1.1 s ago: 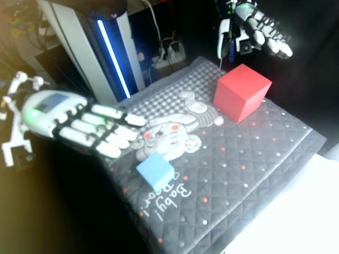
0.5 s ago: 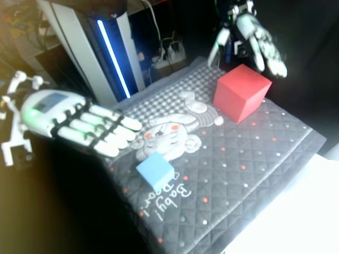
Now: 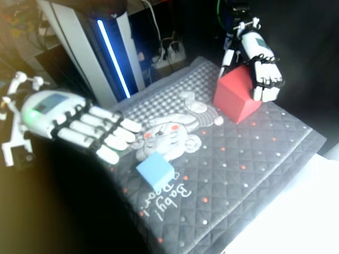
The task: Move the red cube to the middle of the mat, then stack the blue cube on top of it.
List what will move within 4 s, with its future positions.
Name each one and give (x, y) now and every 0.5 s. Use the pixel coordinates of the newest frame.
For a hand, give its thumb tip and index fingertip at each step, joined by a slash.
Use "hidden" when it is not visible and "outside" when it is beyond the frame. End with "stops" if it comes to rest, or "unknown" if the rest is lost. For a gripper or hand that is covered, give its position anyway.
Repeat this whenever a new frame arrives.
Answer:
red cube: (242, 93) (219, 103) (197, 112) (192, 114) stops
light blue cube: (156, 171) (156, 171) (156, 171) hidden hidden hidden (154, 144) (178, 101) (193, 94)
left robot hand: (105, 137)/(140, 129) (106, 137)/(141, 130) (108, 137)/(142, 131) (117, 144)/(150, 140) (128, 152)/(161, 152) (139, 160)/(172, 163) (141, 142)/(171, 134) (162, 101)/(194, 84) (175, 94)/(210, 80)
right robot hand: (219, 79)/(256, 99) (197, 87)/(231, 111) (175, 94)/(205, 123) (184, 88)/(220, 109) (201, 79)/(245, 90) (217, 71)/(269, 71) (224, 69)/(277, 68) (230, 67)/(282, 66) (233, 67)/(285, 65)

